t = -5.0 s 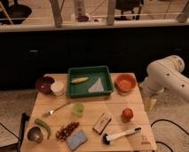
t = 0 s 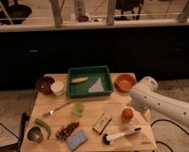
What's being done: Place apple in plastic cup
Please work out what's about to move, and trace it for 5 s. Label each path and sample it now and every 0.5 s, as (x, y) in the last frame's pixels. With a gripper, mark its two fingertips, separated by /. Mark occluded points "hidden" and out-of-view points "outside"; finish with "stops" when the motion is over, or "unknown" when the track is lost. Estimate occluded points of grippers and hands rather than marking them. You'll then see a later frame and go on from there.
red apple: (128, 114) (128, 114) (129, 115) (129, 115) (130, 115) (130, 116) (131, 116) (132, 117) (132, 117) (133, 118) (133, 118)
robot's right gripper: (145, 119)/(127, 105) (143, 119)/(124, 106) (142, 120)/(123, 108) (141, 120)/(122, 109) (141, 121)/(122, 110) (141, 122)/(122, 112) (142, 123)/(123, 113) (144, 124)/(124, 114) (145, 125)/(125, 115) (146, 126)/(127, 115) (147, 127)/(127, 116)

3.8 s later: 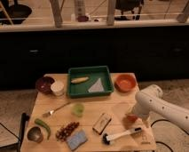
red apple: (132, 117) (133, 117) (133, 118) (134, 118) (135, 119) (136, 119) (139, 120) (134, 117) (128, 114) (123, 111) (118, 108)
robot's right gripper: (145, 125)/(125, 114) (146, 126)/(126, 115) (147, 126)/(127, 116) (148, 127)/(128, 116) (149, 127)/(129, 117) (149, 127)/(129, 116) (144, 123)/(132, 117) (138, 120)/(137, 119) (136, 118)/(135, 118) (133, 114)/(132, 113) (128, 110)/(126, 109)

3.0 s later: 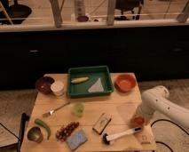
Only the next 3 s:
red apple: (139, 120) (134, 117) (128, 114) (123, 111) (118, 108) (113, 105) (108, 102)
robot's right gripper: (144, 123)/(132, 117) (138, 120)/(137, 119) (136, 118)/(135, 118) (133, 114)/(132, 113) (128, 110)/(126, 109) (117, 106)/(116, 105) (106, 103)/(105, 103)

